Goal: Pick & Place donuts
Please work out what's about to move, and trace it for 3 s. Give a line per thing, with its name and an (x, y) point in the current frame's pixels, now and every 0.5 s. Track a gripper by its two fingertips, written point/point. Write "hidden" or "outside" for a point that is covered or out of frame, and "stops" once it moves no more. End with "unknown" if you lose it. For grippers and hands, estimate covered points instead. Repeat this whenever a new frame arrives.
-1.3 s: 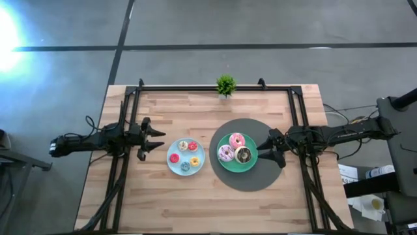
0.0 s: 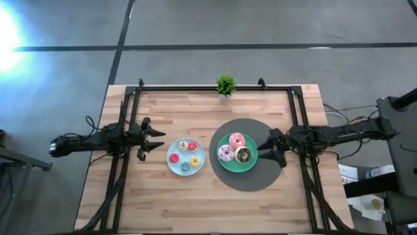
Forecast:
robot's right gripper: (258, 157)/(257, 150) (265, 145)/(263, 135) stops

